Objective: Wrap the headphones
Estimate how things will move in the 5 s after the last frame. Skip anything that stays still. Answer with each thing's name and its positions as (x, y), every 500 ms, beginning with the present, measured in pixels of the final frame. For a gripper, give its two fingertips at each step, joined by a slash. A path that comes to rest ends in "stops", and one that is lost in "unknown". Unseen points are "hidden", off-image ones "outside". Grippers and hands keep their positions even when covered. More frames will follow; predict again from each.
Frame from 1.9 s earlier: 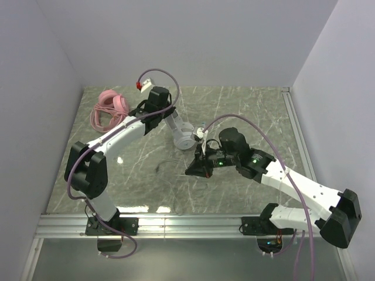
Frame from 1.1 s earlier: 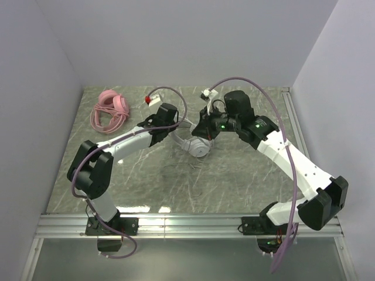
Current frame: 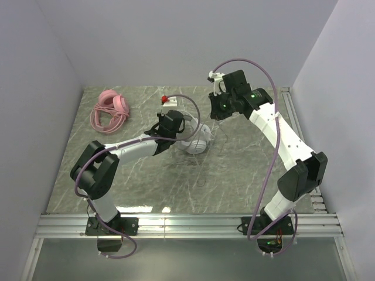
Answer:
left gripper: (176, 129)/(179, 126) (176, 127)/(179, 125) (176, 126)/(179, 124) (177, 124)/(180, 122) (178, 122)/(180, 120) (178, 120)/(181, 118) (179, 119)/(182, 117) (179, 119)/(182, 117) (179, 118)/(182, 116) (178, 117)/(182, 115) (175, 115)/(185, 116)
right gripper: (213, 118)/(215, 119) (213, 118)/(215, 118) (213, 117)/(216, 118) (208, 121)/(221, 121) (198, 133)/(211, 138) (188, 141)/(201, 151) (181, 143)/(194, 152) (180, 141)/(192, 151) (179, 140)/(190, 150) (178, 139)/(189, 148) (178, 138)/(189, 147)

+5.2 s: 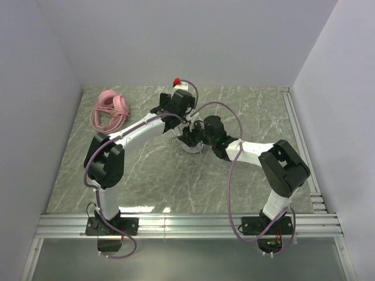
white headphones: (189, 131) (189, 131) (189, 131) (189, 131) (189, 131) (189, 131) (189, 131) (189, 132) (190, 133) (193, 135) (209, 144)
left gripper: (174, 115)/(186, 117) (173, 114)/(185, 117) (173, 113)/(185, 117) (173, 113)/(185, 117) (175, 114)/(183, 117) (176, 115)/(182, 117) (177, 116)/(181, 117) (178, 119)/(182, 119) (179, 121)/(183, 121) (181, 123)/(185, 122) (193, 132)/(196, 131)
right gripper: (178, 138)/(189, 146) (178, 137)/(189, 146) (178, 137)/(189, 146) (178, 137)/(189, 146) (179, 137)/(190, 146) (179, 137)/(190, 146) (179, 138)/(190, 147) (179, 140)/(190, 149) (181, 142)/(193, 152) (189, 137)/(203, 151) (204, 149)/(221, 162)

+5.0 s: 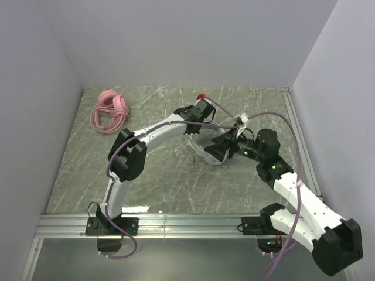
white headphones: (209, 144) (215, 152) (216, 152) (214, 148) (201, 132) (164, 100) (173, 102) (175, 102) (176, 101) stops
left gripper: (193, 132)/(196, 131) (199, 139)/(202, 138) (199, 139)/(203, 138) (198, 135)/(201, 133) (182, 123)/(185, 121) (142, 102)/(143, 99) (150, 103)/(151, 100) (152, 103)/(153, 100) (152, 102)/(153, 99) (153, 102)/(154, 99) (156, 104)/(157, 101)
right gripper: (204, 149)/(221, 162) (209, 160)/(226, 173) (209, 160)/(227, 174) (207, 157)/(225, 170) (198, 150)/(217, 160) (191, 145)/(206, 154) (199, 139)/(212, 150) (200, 130)/(211, 140) (196, 123)/(206, 133) (200, 121)/(204, 127) (205, 121)/(207, 123)

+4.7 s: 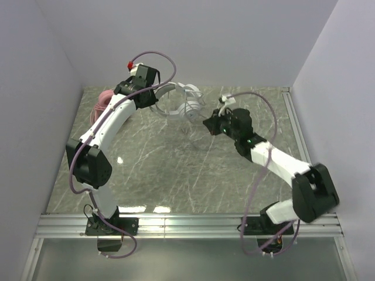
white headphones: (178, 102) (180, 106) (184, 118) (185, 110) (188, 105) (184, 113) (180, 121) (176, 127) (176, 122) (176, 119) (177, 122)
left gripper: (154, 102)/(155, 100) (159, 107)/(160, 104) (164, 117)/(165, 114) (164, 111)/(165, 108) (166, 106)/(167, 104) (161, 113)/(162, 110) (156, 119)/(157, 116) (151, 124)/(152, 121) (148, 120)/(148, 117) stops
right gripper: (203, 121)/(205, 124) (206, 115)/(207, 116) (206, 91)/(207, 94) (210, 100)/(211, 102) (209, 103)/(210, 106) (212, 107)/(217, 111) (214, 110)/(223, 117) (216, 115)/(228, 123) (211, 122)/(224, 134) (213, 122)/(222, 131) (220, 111)/(221, 113)

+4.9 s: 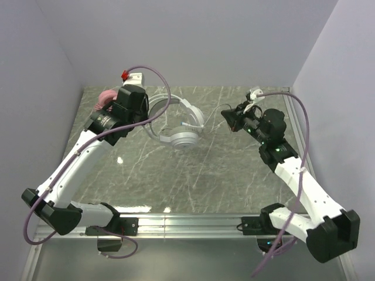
white headphones: (176, 121) (186, 127) (195, 130) (201, 121) (207, 111) (211, 93) (206, 69) (188, 57) (174, 65) (175, 89) (176, 106)
left gripper: (146, 118)/(147, 114) (157, 123)/(158, 119) (167, 125)/(168, 121) (171, 116)/(172, 113) (175, 107)/(175, 104) (177, 95)/(177, 91) (176, 82)/(175, 78) (163, 72)/(162, 69) (156, 78)/(155, 74) (159, 99)/(158, 95) (156, 113)/(157, 110)
right gripper: (221, 112)/(222, 114) (214, 108)/(216, 110) (209, 106)/(210, 108) (205, 110)/(207, 112) (202, 115)/(203, 116) (199, 128)/(200, 130) (182, 136)/(183, 138) (185, 152)/(186, 154) (198, 159)/(199, 161) (211, 128)/(212, 130) (218, 87)/(218, 89)

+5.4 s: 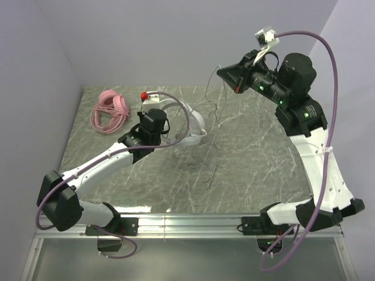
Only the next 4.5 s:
white headphones: (180, 122) (182, 132) (181, 111) (188, 91) (177, 62) (171, 49) (172, 65) (178, 88) (183, 101) (192, 94)
left gripper: (159, 126)/(160, 123) (156, 133)/(156, 130) (151, 107)/(151, 104) (157, 92)/(157, 88) (149, 75)/(148, 72) (147, 64)/(146, 60) (154, 75)/(153, 71) (161, 96)/(161, 92) (164, 107)/(164, 103) (174, 99)/(174, 96)
right gripper: (217, 71)/(217, 73) (221, 70)/(221, 73) (214, 95)/(215, 96) (197, 123)/(199, 124) (184, 143)/(184, 145) (174, 174)/(175, 176) (171, 186)/(172, 188) (180, 151)/(181, 153) (193, 120)/(194, 122) (197, 117)/(197, 120)

